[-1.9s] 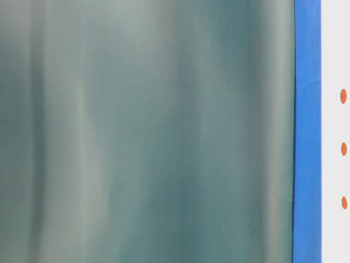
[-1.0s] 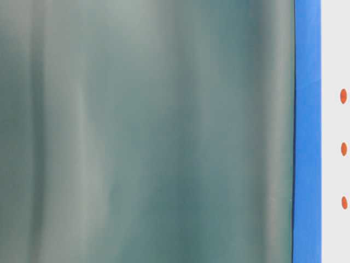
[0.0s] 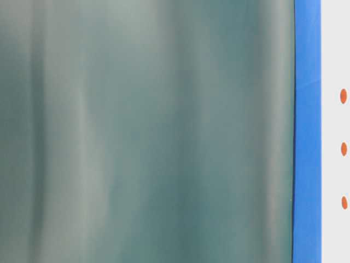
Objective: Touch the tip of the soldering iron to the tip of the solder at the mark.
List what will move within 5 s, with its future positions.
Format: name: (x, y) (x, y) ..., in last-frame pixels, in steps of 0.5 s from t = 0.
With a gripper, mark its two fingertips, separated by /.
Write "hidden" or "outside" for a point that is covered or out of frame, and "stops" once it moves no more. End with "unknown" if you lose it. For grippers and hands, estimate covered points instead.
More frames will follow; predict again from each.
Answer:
yellow solder wire: hidden hidden hidden hidden hidden hidden (296, 207) (306, 222) (326, 241) (341, 239) (347, 236)
left gripper: outside outside outside outside outside outside (283, 237)/(287, 245) (289, 253)/(293, 258) outside outside outside
right gripper: outside outside outside outside outside outside (287, 22)/(292, 13) (287, 25)/(292, 16) (288, 28)/(293, 19) stops

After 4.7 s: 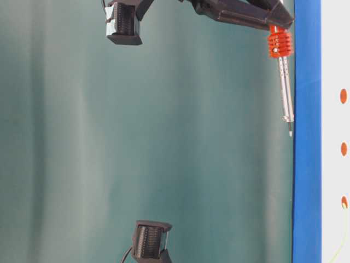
red-handled soldering iron: (282, 55) (285, 57) (297, 76) (309, 94) (317, 107) stops
yellow solder wire: (345, 236) (348, 236) (348, 236) (348, 236) (348, 236) (348, 236) (348, 236) (348, 236) (348, 236) (333, 240) (311, 249)
right gripper: (288, 28)/(293, 20) (291, 32)/(296, 23) (304, 57)/(309, 48) (317, 83)/(322, 74) (326, 101)/(330, 91) (326, 101)/(331, 91) (326, 101)/(331, 91) (326, 101)/(331, 91) (326, 101)/(331, 91) (326, 101)/(331, 91) (324, 103)/(329, 93)

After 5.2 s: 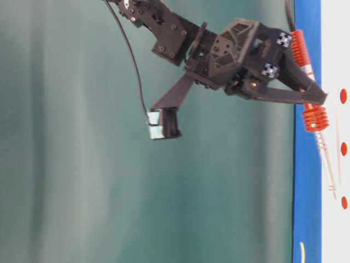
red-handled soldering iron: (313, 108) (275, 76) (269, 59) (271, 57) (275, 55) (287, 55) (313, 61) (321, 62) (326, 63) stops
yellow solder wire: (303, 253) (301, 254) (299, 238) (306, 212) (326, 204) (334, 205) (335, 206) stops
left gripper: outside outside outside (295, 235)/(299, 244) (326, 205)/(330, 214) (334, 207)/(339, 216) (335, 208)/(340, 217) stops
right gripper: (322, 104)/(327, 95) (283, 63)/(287, 55) (277, 35)/(282, 27) (279, 34)/(283, 25) (282, 31)/(287, 22) (293, 29)/(298, 20) (320, 42)/(325, 32) (328, 45)/(333, 35) (333, 46)/(338, 36) stops

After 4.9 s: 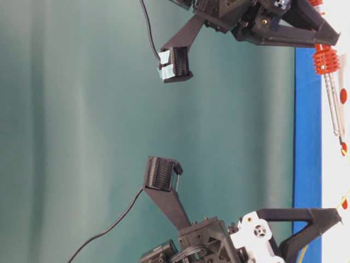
red-handled soldering iron: (326, 63) (326, 63) (326, 64) (326, 64) (326, 64) (279, 53) (256, 33) (276, 32) (281, 33) (295, 33) (320, 33)
yellow solder wire: (337, 207) (337, 207) (334, 207) (319, 205) (300, 218) (296, 221) (293, 213) (281, 184) (290, 174) (298, 173) (298, 173)
left gripper: (336, 209)/(341, 219) (336, 209)/(341, 219) (331, 212)/(336, 221) (306, 226)/(310, 235) (282, 248)/(288, 257) (278, 253)/(284, 261) (280, 237)/(285, 245) (291, 171)/(296, 179) (319, 141)/(323, 150) (327, 142)/(331, 151) (327, 142)/(331, 151)
right gripper: (335, 45)/(340, 35) (334, 45)/(339, 35) (334, 47)/(339, 36) (334, 47)/(339, 36) (334, 47)/(339, 36) (289, 22)/(293, 13) outside outside outside outside outside

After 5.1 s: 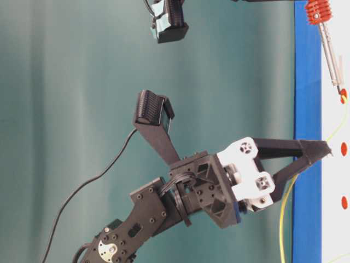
red-handled soldering iron: (324, 33) (326, 31) (326, 31) (326, 31) (326, 31) (326, 31) (326, 31) (326, 32) (313, 34) (266, 34) (222, 23)
yellow solder wire: (298, 173) (299, 175) (299, 175) (299, 175) (299, 175) (299, 175) (299, 175) (289, 185) (283, 195) (277, 201) (292, 207)
left gripper: (327, 142)/(331, 151) (328, 144)/(332, 153) (328, 144)/(332, 153) (328, 144)/(332, 153) (328, 144)/(332, 153) (328, 144)/(332, 153) (328, 144)/(332, 153) (303, 169)/(308, 178) (286, 193)/(292, 202) (273, 209)/(279, 218) outside

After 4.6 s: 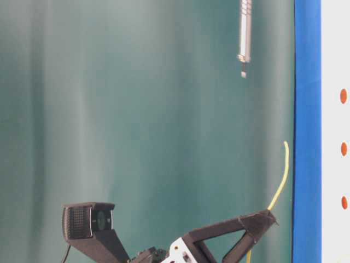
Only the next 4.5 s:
red-handled soldering iron: (245, 33) (216, 20) (194, 11) hidden hidden hidden hidden hidden hidden hidden
yellow solder wire: (274, 201) (298, 208) (316, 214) hidden hidden hidden hidden hidden hidden hidden

